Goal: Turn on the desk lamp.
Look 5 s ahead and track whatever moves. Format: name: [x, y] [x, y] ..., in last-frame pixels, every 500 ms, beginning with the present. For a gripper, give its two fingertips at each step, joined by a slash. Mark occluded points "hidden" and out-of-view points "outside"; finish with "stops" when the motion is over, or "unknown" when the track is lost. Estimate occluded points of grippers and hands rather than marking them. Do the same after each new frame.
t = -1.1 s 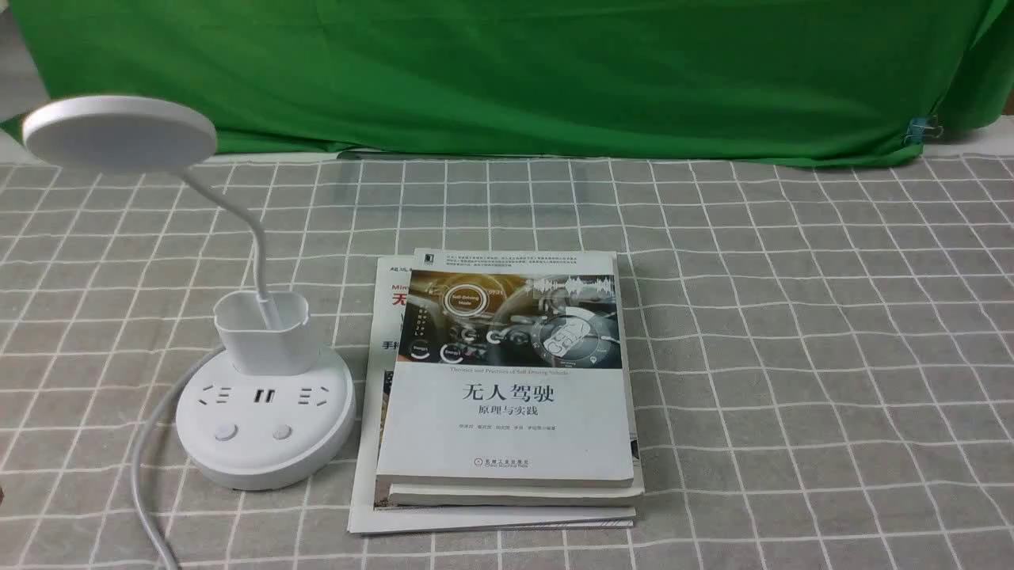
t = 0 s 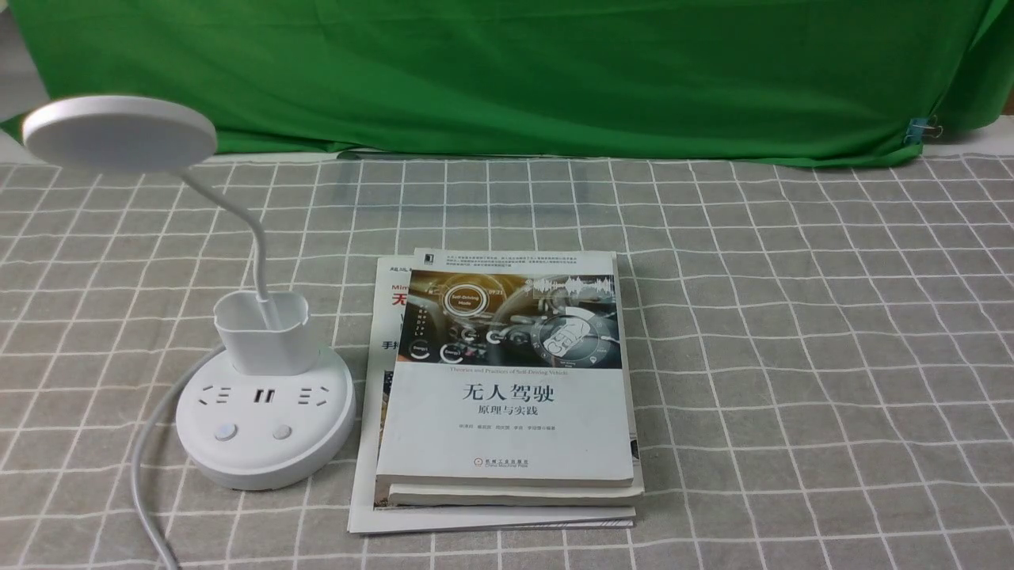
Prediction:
robot's left gripper: outside outside outside outside [177, 445]/[180, 445] [272, 428]/[274, 428] [279, 418]/[282, 419] [285, 415]/[287, 416] [282, 408]/[284, 408] [279, 411]/[281, 412] [279, 429]/[282, 430]

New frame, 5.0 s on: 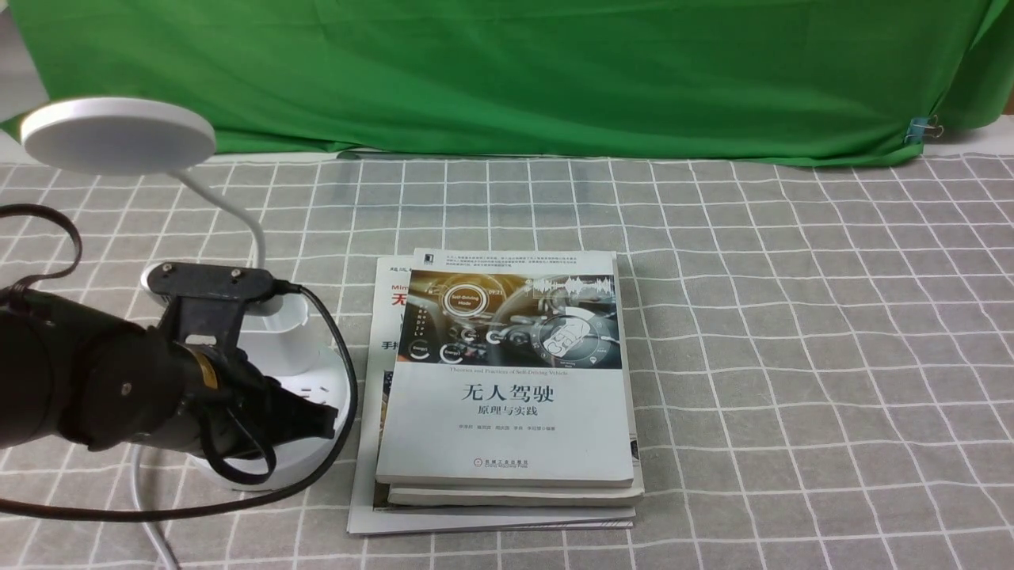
robot's left gripper: [279, 429]/[282, 430] [276, 426]/[279, 426] [280, 418]/[283, 418] [283, 422]/[286, 422] [214, 436]/[217, 436] [77, 452]/[80, 453] [31, 445]/[35, 446] outside outside/[2, 507] stops

